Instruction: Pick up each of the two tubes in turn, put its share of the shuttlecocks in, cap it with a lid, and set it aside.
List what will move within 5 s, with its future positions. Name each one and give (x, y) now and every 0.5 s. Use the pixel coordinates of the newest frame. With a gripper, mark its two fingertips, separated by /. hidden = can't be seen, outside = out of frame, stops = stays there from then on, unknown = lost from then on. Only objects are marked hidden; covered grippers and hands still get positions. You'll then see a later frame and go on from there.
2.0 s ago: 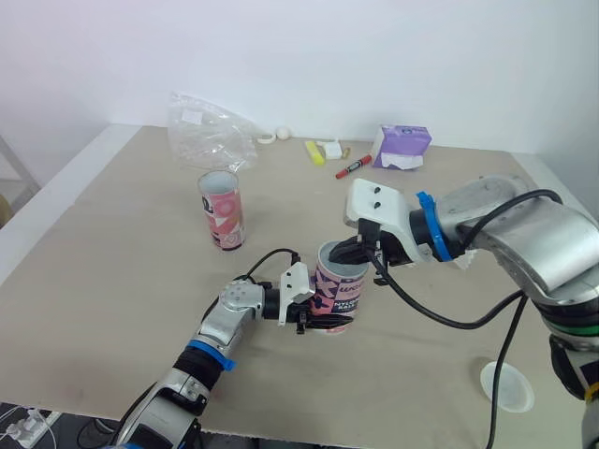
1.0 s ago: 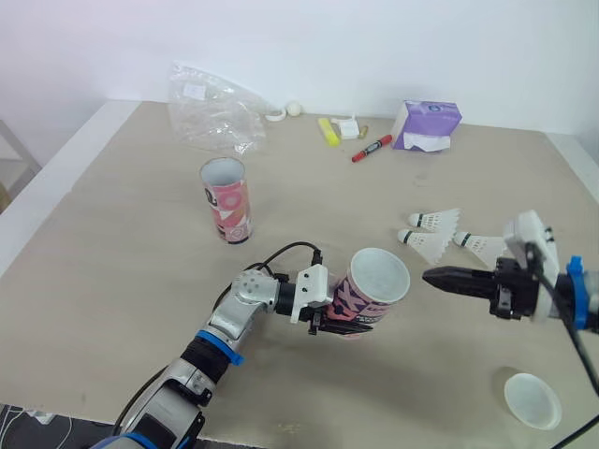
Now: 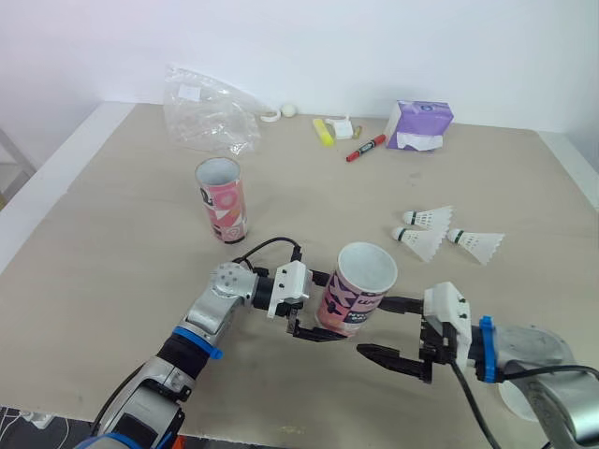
pink and navy tube: (355, 292) (348, 288) (341, 283) (351, 278) (428, 273) (506, 267) (569, 266) (576, 281) (578, 285) stops
white round lid: (367, 267) (358, 263) (348, 259) (341, 255) hidden hidden hidden hidden hidden hidden hidden
pink and white tube: (223, 200) (221, 200) (219, 199) (217, 199) (218, 199) (218, 199) (217, 200) (212, 202) stops
white shuttlecock: (419, 241) (416, 240) (413, 238) (410, 237) (410, 237) (410, 237) (408, 236) (402, 233) stops
white shuttlecock: (477, 243) (473, 242) (469, 240) (466, 239) (466, 239) (466, 239) (464, 237) (457, 232) stops
white shuttlecock: (431, 220) (427, 218) (423, 216) (420, 215) (420, 215) (420, 215) (418, 214) (411, 211) stops
white round lid: (526, 395) (523, 390) (520, 385) (518, 382) (518, 382) (518, 382) (516, 379) (511, 369) stops
left gripper: (347, 337)/(348, 284) (329, 334)/(329, 282) (311, 331)/(310, 280) (298, 328)/(296, 277) (307, 323)/(303, 274) (316, 319)/(309, 270) (324, 316)/(316, 267) (330, 318)/(321, 268) (331, 321)/(322, 270) (326, 314)/(316, 266) (293, 281)/(269, 248)
right gripper: (356, 347)/(363, 300) (338, 336)/(349, 294) (320, 326)/(334, 288) (319, 314)/(338, 281) (390, 297)/(412, 272) (460, 280)/(487, 262) (520, 271)/(550, 259) (533, 283)/(564, 273) (540, 295)/(576, 282) (514, 313)/(554, 293) (423, 303)/(454, 274)

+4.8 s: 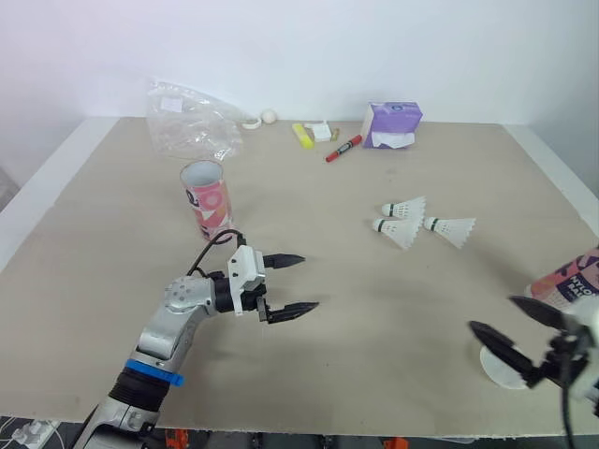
pink and navy tube: (575, 283) (580, 295) (580, 296) (580, 296) (580, 296) (580, 295) (579, 294) (578, 292) (577, 290) stops
pink and white tube: (209, 202) (212, 199) (214, 199) (213, 197) (215, 193) (220, 194) (227, 197) (257, 222) (299, 258) (311, 270) (315, 274)
left gripper: (319, 303)/(305, 259) (253, 249)/(214, 231) (228, 242)/(188, 234) (234, 232)/(197, 220) (243, 221)/(209, 211) (248, 219)/(216, 209) (252, 224)/(220, 212) (269, 253)/(248, 230) (291, 297)/(289, 265) (298, 310)/(301, 277) (298, 312)/(303, 279)
right gripper: (469, 323)/(508, 297) (354, 274)/(373, 239) (342, 268)/(359, 234) (342, 268)/(360, 234) (341, 267)/(360, 233) (339, 269)/(359, 234) (335, 273)/(356, 237) (329, 285)/(346, 243) (332, 307)/(350, 261) (374, 261)/(404, 233) (382, 242)/(416, 231)

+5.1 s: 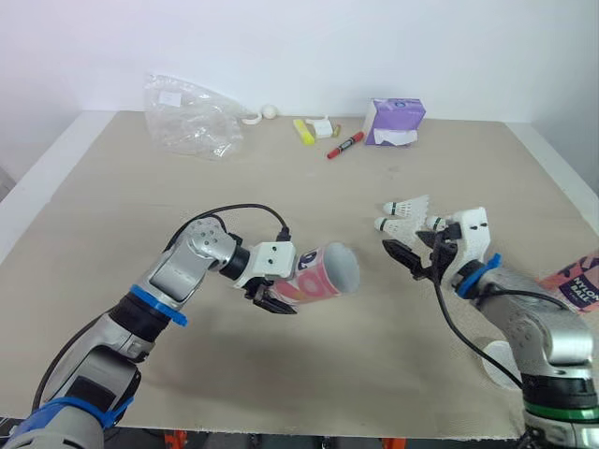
pink and white tube: (315, 274) (316, 274) (317, 271) (318, 269) (323, 267) (326, 266) (327, 268) (328, 268) (328, 269) (327, 264) (330, 259)
white shuttlecock: (402, 230) (400, 230) (390, 233) (382, 236) hidden hidden hidden hidden hidden hidden hidden
white shuttlecock: (456, 230) (456, 230) (456, 230) (456, 230) (456, 230) (456, 230) (454, 228) (455, 224) (478, 201) (424, 215) (373, 240)
left gripper: (298, 312)/(303, 280) (299, 312)/(303, 280) (299, 312)/(304, 279) (300, 311)/(305, 277) (304, 308)/(309, 274) (306, 305)/(311, 271) (306, 307)/(312, 273) (306, 308)/(312, 274) (307, 309)/(312, 275) (306, 305)/(311, 271) (308, 300)/(314, 266)
right gripper: (382, 240)/(416, 232) (382, 236)/(398, 233) (381, 246)/(393, 240) (379, 259)/(386, 243) (371, 282)/(375, 230) (433, 242)/(465, 221) (445, 233)/(480, 224) (448, 231)/(463, 228) (469, 212)/(478, 210) (427, 233)/(436, 227) (381, 260)/(388, 251)

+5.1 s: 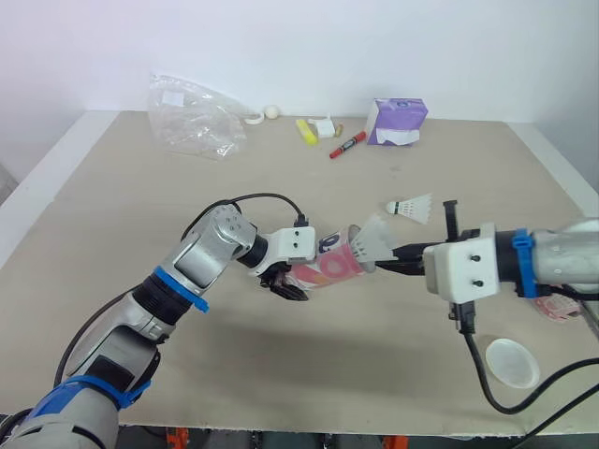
white shuttlecock: (365, 244) (348, 253) (348, 254) (348, 254) (348, 254) (347, 254) (346, 254) hidden hidden hidden hidden
white shuttlecock: (410, 209) (410, 209) (410, 208) (409, 207) (412, 203) (409, 206) (384, 229) (365, 245) (353, 253) stops
right gripper: (374, 264)/(381, 254) (402, 229)/(423, 190) (413, 220)/(447, 210) (400, 212)/(428, 203) (401, 208)/(412, 204) (399, 218)/(406, 213) (378, 249)/(385, 240) (375, 264)/(382, 233) (372, 263)/(376, 216) (350, 246)/(351, 238) (344, 250)/(345, 242)

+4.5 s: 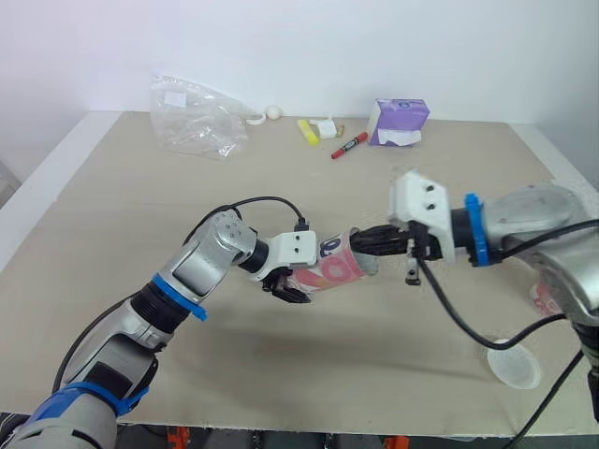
pink and white tube: (332, 262) (331, 262) (330, 261) (332, 263) (340, 268) (347, 274) (353, 279) (354, 282) (354, 281) (353, 278) (352, 275)
white shuttlecock: (353, 254) (351, 254) (349, 254) (350, 255) (353, 258) (357, 260) (361, 265) (363, 269) (363, 268) (361, 264) (360, 261)
white round lid: (513, 363) (510, 361) (508, 360) (508, 361) (512, 364) (516, 368) (518, 370) (518, 370) (506, 349) (473, 295) (433, 260)
left gripper: (312, 301)/(316, 268) (311, 300)/(315, 268) (309, 300)/(314, 268) (316, 302)/(319, 270) (332, 309)/(331, 275) (349, 315)/(344, 280) (360, 322)/(353, 286) (361, 326)/(355, 289) (361, 326)/(355, 289) (361, 322)/(354, 285) (361, 317)/(353, 282)
right gripper: (350, 246)/(351, 238) (344, 250)/(345, 242) (339, 254)/(339, 247) (354, 264)/(355, 257) (402, 282)/(404, 276) (450, 300)/(453, 295) (495, 326)/(498, 321) (515, 353)/(526, 337) (497, 337)/(515, 309) (468, 278)/(477, 264) (428, 241)/(431, 234)

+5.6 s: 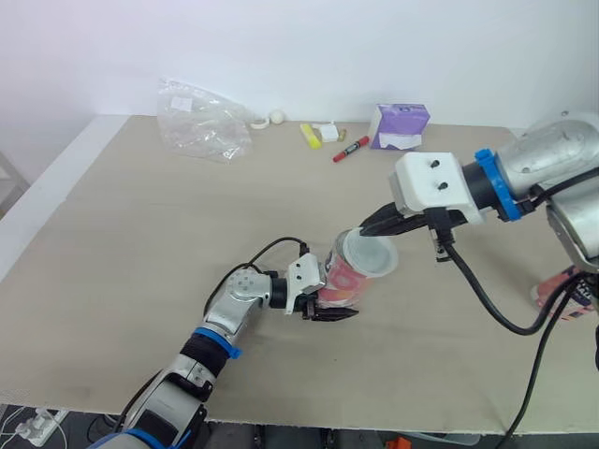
right gripper: (359, 234)/(360, 226) (355, 233)/(356, 226) (350, 233)/(351, 225) (347, 232)/(348, 224) (348, 232)/(349, 224) (349, 231)/(350, 224) (353, 230)/(352, 216) (357, 229)/(355, 205) (358, 232)/(356, 205) (355, 241)/(354, 225) (352, 251)/(353, 245)

